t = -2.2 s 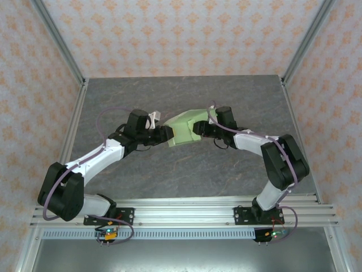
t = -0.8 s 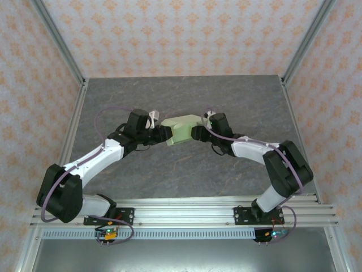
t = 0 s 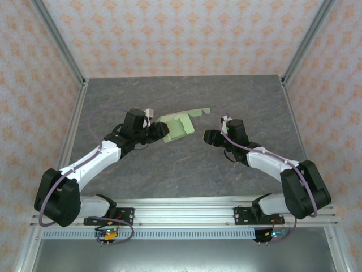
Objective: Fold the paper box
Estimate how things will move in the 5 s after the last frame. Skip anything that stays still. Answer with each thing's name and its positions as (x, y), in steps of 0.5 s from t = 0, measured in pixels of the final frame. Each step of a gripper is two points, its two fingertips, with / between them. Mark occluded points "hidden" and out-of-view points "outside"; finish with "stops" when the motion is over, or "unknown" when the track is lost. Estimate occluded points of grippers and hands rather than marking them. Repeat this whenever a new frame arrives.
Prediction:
light green paper box: (179, 123) (181, 124) (183, 126) (185, 126) (186, 124) (187, 119) (189, 115) (191, 115) (190, 117) stops
robot's left gripper: (163, 132)/(168, 129) (165, 133)/(170, 130) (167, 135)/(172, 132) (168, 135)/(172, 132) (169, 133)/(173, 130) (169, 133)/(173, 130) (170, 134)/(175, 132) (173, 136)/(178, 135) (173, 134)/(178, 133) (171, 130)/(176, 130) (170, 128)/(175, 129)
robot's right gripper: (205, 134)/(214, 135) (196, 133)/(202, 131) (192, 126)/(198, 123) (195, 127)/(204, 123) (192, 143)/(196, 137) (194, 127)/(201, 124) (196, 125)/(202, 123) (194, 124)/(198, 123) (194, 122)/(200, 122) (200, 123)/(208, 122) (200, 127)/(205, 126)

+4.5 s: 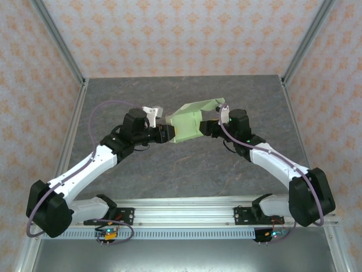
light green paper box: (189, 120) (189, 119) (189, 119) (193, 122) (199, 120) (203, 113) (203, 112) (202, 112) (202, 116) (201, 120) (198, 121)
robot's left gripper: (171, 130)/(176, 130) (170, 128)/(175, 129) (171, 130)/(176, 131) (171, 130)/(176, 132) (182, 129)/(186, 129) (183, 121)/(186, 119) (184, 122)/(186, 119) (184, 122)/(186, 119) (184, 125)/(186, 123) (182, 127)/(185, 125) (178, 126)/(182, 125)
robot's right gripper: (200, 123)/(208, 122) (200, 127)/(205, 126) (197, 126)/(200, 125) (196, 128)/(205, 126) (211, 130)/(219, 127) (221, 108)/(222, 113) (219, 103)/(216, 108) (215, 103)/(213, 107) (214, 108)/(215, 112) (214, 112)/(217, 116) (210, 113)/(216, 118)

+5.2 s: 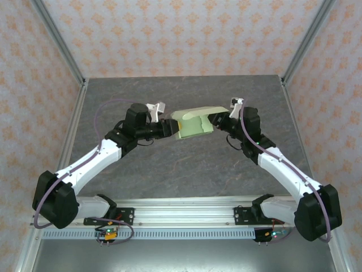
light green paper box: (196, 120) (192, 121) (190, 121) (189, 124) (190, 125) (191, 120) (191, 121) (193, 120) (194, 116) (195, 115) (195, 118)
robot's right gripper: (209, 112)/(215, 114) (209, 122)/(216, 122) (201, 139)/(207, 138) (199, 123)/(206, 121) (200, 125)/(209, 122) (201, 133)/(204, 131) (200, 131)/(204, 128) (204, 128)/(209, 126) (204, 126)/(209, 125) (200, 122)/(204, 121) (198, 125)/(204, 124)

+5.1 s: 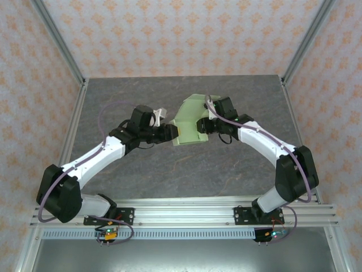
light green paper box: (195, 118) (193, 124) (194, 123) (195, 123) (197, 124) (198, 124) (200, 126) (202, 130) (202, 129) (201, 125) (201, 126)
robot's left gripper: (174, 135)/(179, 133) (174, 136)/(179, 135) (175, 137)/(180, 136) (176, 139)/(181, 137) (178, 142)/(183, 140) (180, 143)/(185, 141) stops
robot's right gripper: (199, 126)/(205, 125) (202, 129)/(208, 129) (201, 132)/(207, 132) (200, 134)/(207, 133) (201, 138)/(206, 138) (201, 140)/(206, 140) (202, 136)/(207, 136) (207, 132)/(215, 131) (207, 138)/(215, 137) (204, 135)/(211, 135) (203, 135)/(207, 135)

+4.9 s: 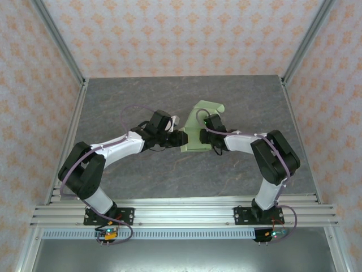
light green paper box: (200, 125) (202, 130) (203, 133) (202, 132) (201, 132) (200, 133) (199, 134) (196, 136) stops
robot's right gripper: (203, 135)/(207, 135) (206, 131)/(214, 133) (217, 142)/(222, 143) (212, 140)/(215, 141) (210, 139)/(211, 139) (208, 139)/(209, 139) (208, 139)/(212, 139) (215, 142)/(223, 142) (207, 138)/(215, 138) (207, 135)/(215, 135) (199, 155)/(206, 151)

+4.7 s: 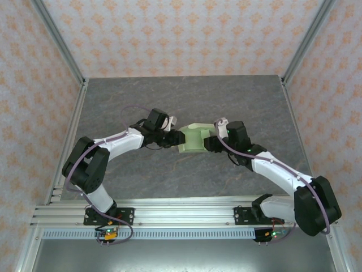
light green paper box: (196, 137) (195, 138) (194, 139) (194, 137) (196, 134) (197, 132) (198, 130) (199, 128) (200, 130) stops
robot's right gripper: (205, 140)/(213, 137) (200, 154)/(206, 150) (194, 157)/(199, 153) (192, 165)/(197, 160) (203, 153)/(211, 150) (206, 138)/(215, 136) (205, 139)/(213, 138) (205, 139)/(210, 138) (206, 138)/(211, 137) (211, 133)/(219, 133) (208, 139)/(215, 139)

